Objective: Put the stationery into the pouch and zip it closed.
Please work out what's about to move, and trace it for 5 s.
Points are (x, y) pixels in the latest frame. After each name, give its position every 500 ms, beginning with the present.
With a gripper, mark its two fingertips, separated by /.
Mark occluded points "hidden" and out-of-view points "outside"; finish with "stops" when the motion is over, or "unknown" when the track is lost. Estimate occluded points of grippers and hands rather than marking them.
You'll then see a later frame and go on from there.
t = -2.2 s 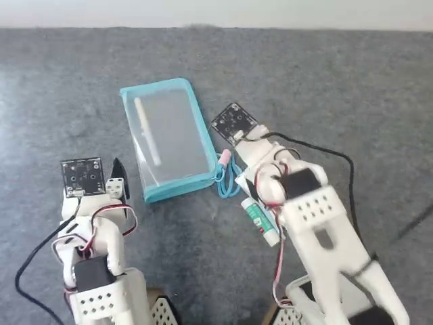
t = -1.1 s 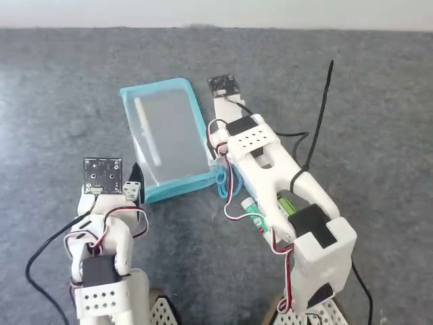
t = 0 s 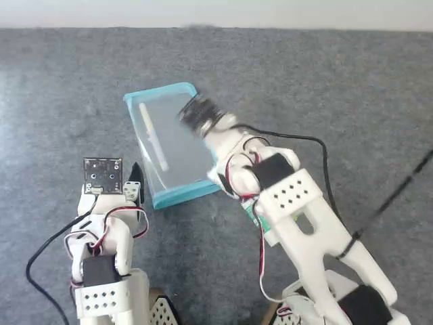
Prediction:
blue-trimmed mesh zipper pouch: (177, 145) (177, 145) (177, 145) (177, 145) (177, 145) (177, 144) (175, 133) (172, 120) stops
left gripper: (118, 160)/(135, 161) (120, 161)/(137, 163) (120, 161)/(137, 163) (120, 161)/(137, 163) (120, 161)/(137, 163) (120, 161)/(137, 163) (111, 161)/(132, 162) (100, 162)/(127, 162) (98, 160)/(131, 160) (102, 158)/(141, 157) (106, 156)/(152, 155)
right gripper: (223, 184)/(233, 173) (233, 197)/(236, 177) (237, 189)/(230, 171) (234, 184)/(224, 169) (230, 179)/(223, 169) (226, 174)/(224, 167) (224, 158)/(225, 152) (221, 139)/(225, 134) (217, 129)/(221, 124) (210, 125)/(215, 120) (204, 121)/(208, 116)

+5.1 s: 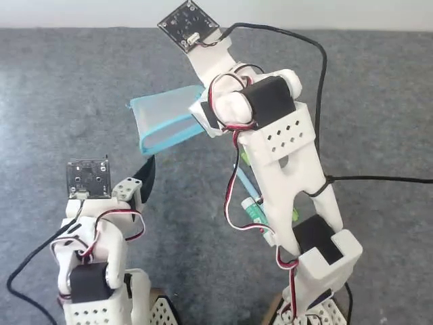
blue-trimmed mesh zipper pouch: (173, 118) (172, 122) (164, 127) (172, 130) (183, 132) (185, 131) (183, 128) (181, 126) (173, 129) (164, 134) (155, 139)
left gripper: (107, 155)/(154, 154) (103, 155)/(151, 153) (101, 153)/(149, 152) (96, 156)/(143, 153) (95, 160)/(145, 156) (98, 160)/(148, 158) (105, 157)/(154, 157) (112, 154)/(159, 157) (110, 155)/(147, 158) (107, 157)/(130, 159) (104, 158)/(114, 160)
right gripper: (202, 120)/(207, 115) (201, 126)/(206, 121) (195, 134)/(200, 129) (207, 141)/(212, 135) (216, 146)/(221, 140) (219, 144)/(224, 138) (218, 137)/(223, 131) (218, 130)/(223, 125) (230, 148)/(238, 141) (244, 173)/(257, 164) (259, 197)/(276, 186)

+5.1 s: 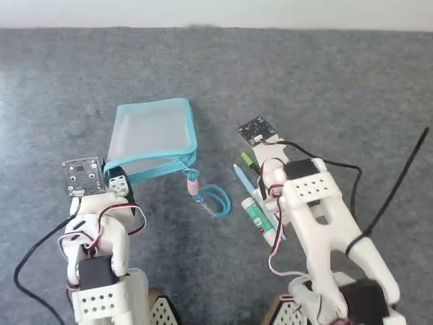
blue-trimmed mesh zipper pouch: (153, 139) (154, 139) (154, 139) (162, 139) (175, 138) (188, 138) stops
green and black marker: (269, 186) (269, 186) (273, 185) (264, 186) (247, 191) (230, 196) (222, 186) (202, 168) (181, 150) (169, 139) (168, 139)
green and white glue stick: (260, 222) (258, 223) (255, 225) stops
left gripper: (104, 158)/(110, 160) (105, 160)/(112, 162) (105, 160)/(112, 162) (114, 161)/(121, 163) (130, 162)/(137, 164) (146, 162)/(152, 165) stops
right gripper: (262, 202)/(279, 191) (272, 204)/(292, 194) (277, 203)/(289, 196) (271, 204)/(278, 199) (258, 208)/(264, 202) (245, 213)/(250, 206) (239, 202)/(244, 195) (226, 187)/(235, 177) (213, 172)/(226, 160) (230, 185)/(246, 172) (248, 204)/(264, 191)

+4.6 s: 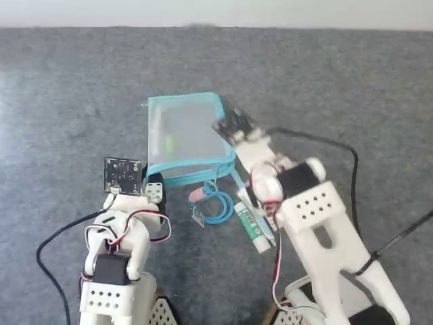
pink pencil lead case: (271, 211) hidden hidden (269, 213) (268, 213) (271, 213) (271, 213) (271, 213) (270, 213) (274, 205) (257, 188)
right gripper: (243, 196)/(258, 183) (249, 206)/(265, 193) (254, 215)/(270, 203) (257, 219)/(272, 208) (263, 218)/(275, 211) (267, 217)/(278, 211) (266, 219)/(279, 211) (265, 224)/(281, 214) (265, 229)/(280, 219) (272, 217)/(283, 210) (258, 202)/(268, 195)

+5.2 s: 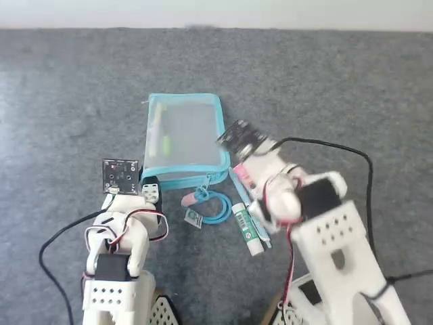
blue-trimmed mesh zipper pouch: (185, 142) (185, 142) (185, 141) (181, 137) stops
white pen: (156, 131) (156, 131) (155, 130) (149, 129) (144, 129) stops
green and black marker: (166, 140) (166, 140) hidden hidden (151, 138) stops
pink pencil lead case: (250, 181) (214, 209) hidden hidden hidden (177, 154) stops
right gripper: (252, 196)/(262, 189) (218, 215)/(224, 206) (184, 181)/(192, 173) (171, 159)/(180, 150) (177, 163)/(191, 151) (217, 188)/(232, 175) (239, 209)/(255, 196) (241, 211)/(257, 199) (242, 214)/(258, 202) (244, 215)/(262, 203) (254, 214)/(265, 205)

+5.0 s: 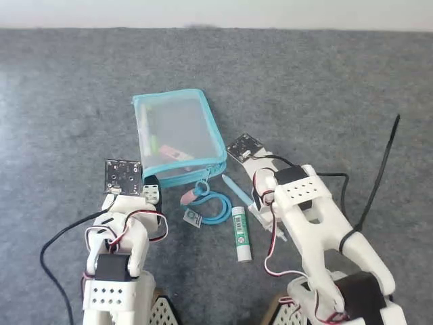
blue-trimmed mesh zipper pouch: (178, 137) (178, 137) (178, 137) (178, 137) (178, 137) (178, 137) (178, 137) (177, 136) (175, 133) (170, 127) (179, 139)
light blue pen: (254, 208) (254, 211) (255, 213) (256, 207) (250, 189) (228, 201) (224, 191) (206, 175) (181, 157) (168, 152) (170, 160)
right gripper: (254, 214)/(265, 205) (259, 224)/(270, 217) (261, 227)/(268, 222) (264, 222)/(270, 217) (264, 209)/(270, 203) (240, 214)/(245, 208) (228, 199)/(233, 193) (209, 181)/(214, 175) (183, 164)/(189, 156) (167, 155)/(180, 142) (190, 155)/(207, 139)

